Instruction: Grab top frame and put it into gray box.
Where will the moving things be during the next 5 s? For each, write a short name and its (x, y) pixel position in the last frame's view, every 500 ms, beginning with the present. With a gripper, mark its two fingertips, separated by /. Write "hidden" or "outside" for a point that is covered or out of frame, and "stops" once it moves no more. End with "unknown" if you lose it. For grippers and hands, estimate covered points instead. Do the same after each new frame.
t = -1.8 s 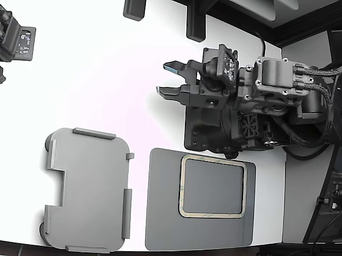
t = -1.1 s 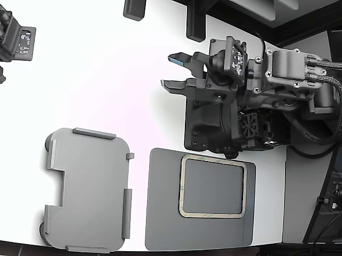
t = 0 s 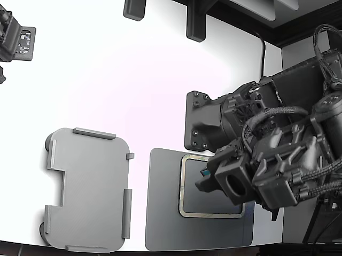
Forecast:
black robot gripper: (196, 185)/(201, 172) (214, 222)/(219, 204) (223, 225)/(227, 207) (231, 228)/(234, 209) (231, 228)/(234, 209) (229, 227)/(231, 208) (227, 223)/(228, 207) (225, 221)/(227, 207) (226, 220)/(227, 209) (226, 220)/(227, 212) (231, 221)/(231, 217)

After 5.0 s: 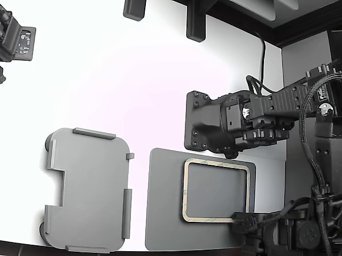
rectangular frame with beige tape: (216, 191) (215, 217) (196, 236) (166, 252) (105, 225) (92, 198) (93, 197) (94, 197) (94, 195) (92, 192) (91, 190)
black robot gripper: (231, 221)/(231, 217) (216, 249)/(218, 245) (179, 239)/(182, 243) (159, 212)/(159, 220) (130, 192)/(131, 188) (122, 178)/(125, 175) (123, 176)/(125, 173) (124, 174)/(126, 172) (123, 172)/(125, 170) (122, 170)/(124, 169) (121, 169)/(123, 167)

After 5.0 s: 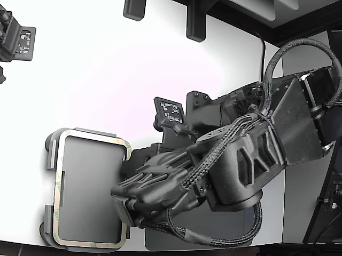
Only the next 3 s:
black robot gripper: (121, 169)/(123, 167) (119, 169)/(121, 167) (118, 169)/(120, 167) (117, 171)/(121, 169) (113, 158)/(120, 152) (107, 136)/(118, 122) (104, 122)/(118, 103)

